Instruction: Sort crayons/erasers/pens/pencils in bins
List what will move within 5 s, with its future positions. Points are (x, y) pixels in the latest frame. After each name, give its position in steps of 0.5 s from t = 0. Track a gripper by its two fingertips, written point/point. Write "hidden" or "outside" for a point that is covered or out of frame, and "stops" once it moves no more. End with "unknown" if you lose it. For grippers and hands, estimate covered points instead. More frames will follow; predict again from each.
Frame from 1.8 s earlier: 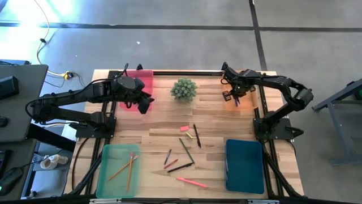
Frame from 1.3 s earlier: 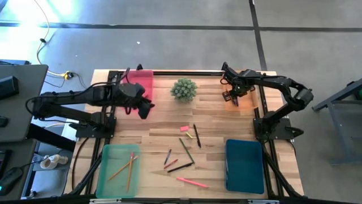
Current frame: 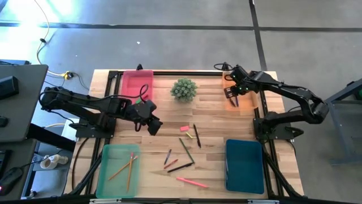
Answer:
robot's left gripper: (160, 120)/(162, 123) (158, 117)/(161, 121) (157, 129)/(160, 132) (154, 141)/(158, 144) (157, 152)/(161, 155) (167, 155)/(171, 158) (166, 153)/(170, 157) (166, 152)/(169, 156) (164, 151)/(168, 154) (162, 151)/(166, 154) (161, 150)/(164, 152)

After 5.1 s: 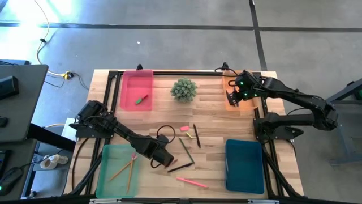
blue crayon: hidden hidden hidden hidden hidden (189, 151) (203, 139) (205, 133) (206, 129) stops
robot's left gripper: (161, 150)/(163, 152) (162, 151)/(162, 152) (162, 152)/(162, 152) (162, 153)/(163, 153) (171, 154)/(171, 155) (192, 150)/(192, 150) (204, 139)/(205, 139) (208, 128)/(208, 128) stops
robot's right gripper: (232, 97)/(236, 96) (232, 98)/(235, 97) (230, 110)/(232, 108) (231, 121)/(232, 118) (229, 129)/(230, 126) (229, 137)/(229, 133) (226, 136)/(226, 133) (219, 131)/(219, 128) (209, 133)/(211, 129) (203, 134)/(204, 130) (203, 132)/(203, 132)

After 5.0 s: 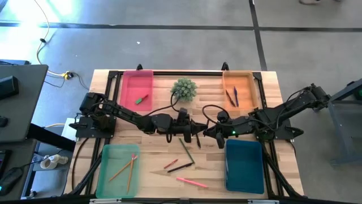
blue crayon: (206, 129) (206, 129) (208, 130) (220, 136) hidden hidden hidden hidden hidden (235, 165) (235, 165)
robot's left gripper: (208, 126)/(208, 126) (208, 127)/(208, 127) (207, 128)/(207, 129) (205, 132)/(206, 135) (201, 133)/(202, 135) (185, 133)/(186, 135) (182, 136)/(182, 138) (181, 133)/(182, 140) (183, 126)/(184, 134) (187, 118)/(187, 125) (189, 128)/(189, 134)
robot's right gripper: (203, 132)/(203, 132) (204, 133)/(204, 132) (207, 134)/(207, 134) (219, 138)/(219, 138) (234, 149)/(234, 148) (239, 158)/(239, 158) (241, 164)/(242, 164) (241, 167)/(241, 167) (237, 170)/(241, 167) (229, 159)/(233, 157) (229, 154)/(233, 152)

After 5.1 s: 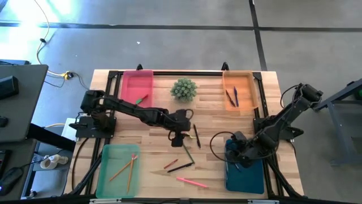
yellow eraser: (189, 135) hidden hidden hidden hidden hidden hidden hidden hidden hidden (171, 116)
robot's left gripper: (190, 129)/(189, 135) (191, 134)/(190, 140) (190, 134)/(189, 139) (189, 137)/(189, 138) (190, 138)/(189, 141) (190, 134)/(188, 140) (189, 135)/(187, 140) (189, 133)/(189, 137) (188, 135)/(188, 135) (185, 128)/(185, 129) (171, 117)/(171, 117)
robot's right gripper: (229, 154)/(233, 152) (229, 154)/(233, 152) (229, 154)/(233, 152) (228, 155)/(233, 152) (228, 155)/(232, 152) (228, 155)/(232, 152) (227, 153)/(231, 151) (227, 153)/(231, 151) (227, 154)/(231, 151) (223, 156)/(226, 153) (210, 149)/(212, 146)

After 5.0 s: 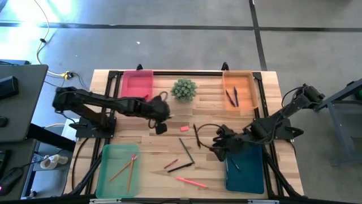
yellow eraser: (171, 116) (154, 98) (145, 87) hidden hidden hidden hidden hidden hidden hidden hidden
robot's left gripper: (171, 117)/(171, 117) (154, 99)/(154, 99) (144, 89)/(144, 89) (138, 92)/(138, 93) (136, 92)/(138, 93) (133, 89)/(138, 93) (132, 90)/(136, 96) (134, 88)/(137, 94) (136, 83)/(138, 90) (138, 83)/(140, 90) (140, 85)/(142, 92)
robot's right gripper: (210, 149)/(212, 146) (200, 126)/(202, 122) (202, 110)/(205, 106) (200, 116)/(203, 113) (199, 125)/(203, 123) (199, 127)/(203, 126) (185, 121)/(189, 119) (173, 99)/(176, 98) (161, 80)/(165, 78) (152, 82)/(155, 80) (146, 82)/(149, 80)

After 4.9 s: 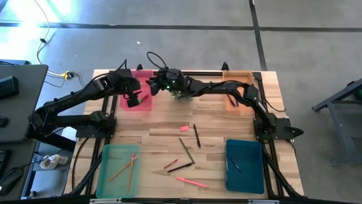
robot's right gripper: (146, 81)/(149, 79) (145, 84)/(148, 82) (144, 83)/(147, 81) (145, 84)/(148, 82) (152, 91)/(155, 88) (166, 102)/(169, 99) (183, 120)/(186, 115) (199, 133)/(201, 128) (195, 136)/(199, 133) (195, 139)/(200, 136) (196, 138)/(200, 136)

